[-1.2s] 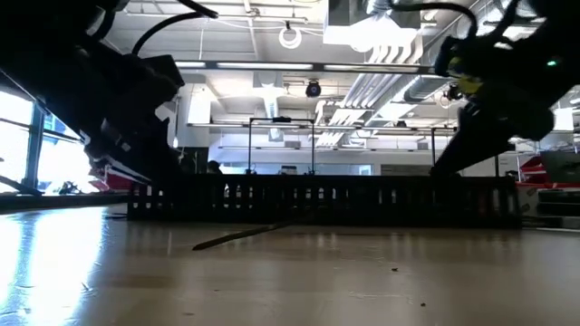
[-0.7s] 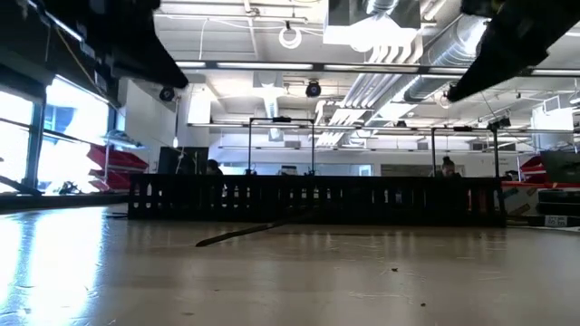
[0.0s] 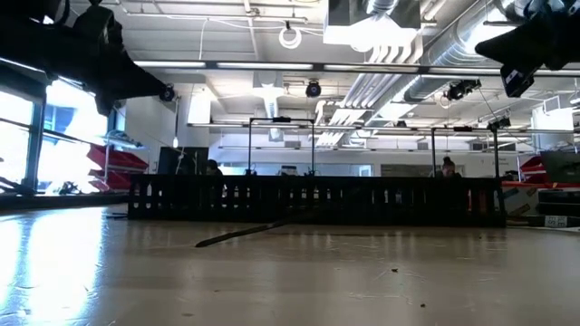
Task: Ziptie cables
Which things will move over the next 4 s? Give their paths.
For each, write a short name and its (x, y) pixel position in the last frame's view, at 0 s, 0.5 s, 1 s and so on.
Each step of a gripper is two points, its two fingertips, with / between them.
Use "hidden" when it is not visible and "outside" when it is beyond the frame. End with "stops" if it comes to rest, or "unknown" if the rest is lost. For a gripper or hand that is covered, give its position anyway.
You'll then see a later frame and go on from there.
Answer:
robot's left gripper: (167, 91)/(167, 91) (157, 87)/(157, 87) (155, 79)/(155, 79) (150, 97)/(150, 97) (149, 87)/(149, 87) (148, 70)/(148, 70) (148, 71)/(148, 71) (139, 70)/(139, 70) (135, 68)/(135, 68)
robot's right gripper: (478, 49)/(478, 49) (463, 72)/(463, 72) (457, 78)/(457, 78) (458, 78)/(458, 78) (463, 70)/(463, 70) stops

